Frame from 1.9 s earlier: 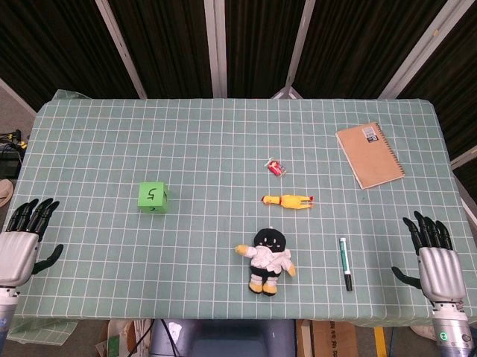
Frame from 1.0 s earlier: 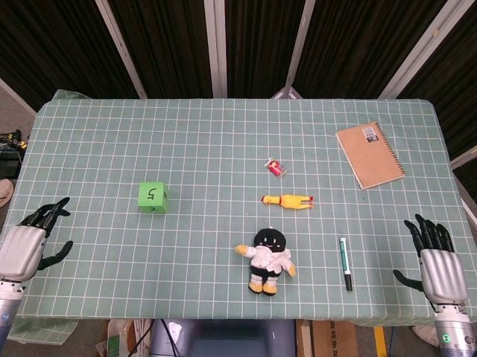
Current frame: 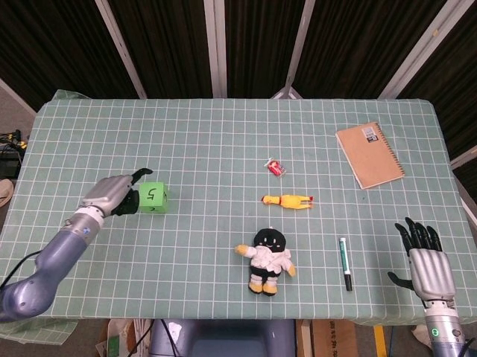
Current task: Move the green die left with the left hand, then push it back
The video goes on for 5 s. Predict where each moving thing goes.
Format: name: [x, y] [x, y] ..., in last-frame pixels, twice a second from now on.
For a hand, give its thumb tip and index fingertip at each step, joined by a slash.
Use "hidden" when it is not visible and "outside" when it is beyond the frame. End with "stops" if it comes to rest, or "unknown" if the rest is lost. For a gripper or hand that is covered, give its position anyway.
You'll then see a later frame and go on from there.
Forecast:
green die: [154, 198] [154, 198] [154, 198] [154, 198] [152, 197] [148, 197] [143, 198] [138, 198] [131, 196] [127, 191] [126, 190]
left robot hand: [137, 196]/[152, 171] [157, 201]/[170, 181] [162, 203]/[174, 185] [160, 205]/[171, 188] [155, 205]/[166, 189] [148, 201]/[159, 184] [136, 199]/[147, 183] [125, 199]/[136, 182] [116, 197]/[126, 180] [106, 195]/[115, 178] [97, 194]/[105, 176]

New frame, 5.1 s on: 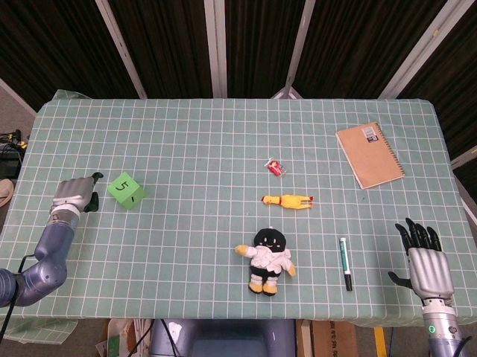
green die: [126, 190] [126, 190] [126, 190] [126, 190] [127, 191] [128, 192] [133, 193] [142, 196] [148, 198] [156, 197] [158, 196]
left robot hand: [95, 193]/[103, 176] [92, 194]/[102, 173] [83, 203]/[96, 182] [94, 207]/[107, 186] [96, 208]/[109, 186] [97, 212]/[109, 190] [101, 214]/[114, 194] [111, 221]/[125, 202] [120, 226]/[138, 208] [132, 228]/[151, 208] [139, 228]/[157, 208]

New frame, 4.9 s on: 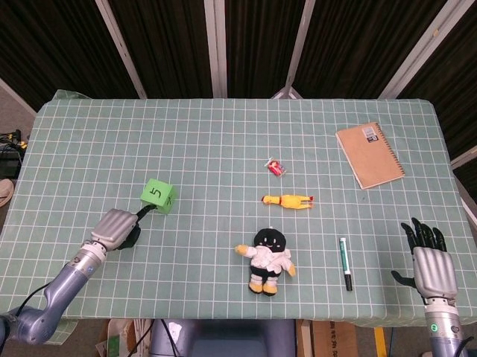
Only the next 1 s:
left robot hand: [138, 227]/[157, 207] [142, 231]/[161, 211] [108, 237]/[122, 208]

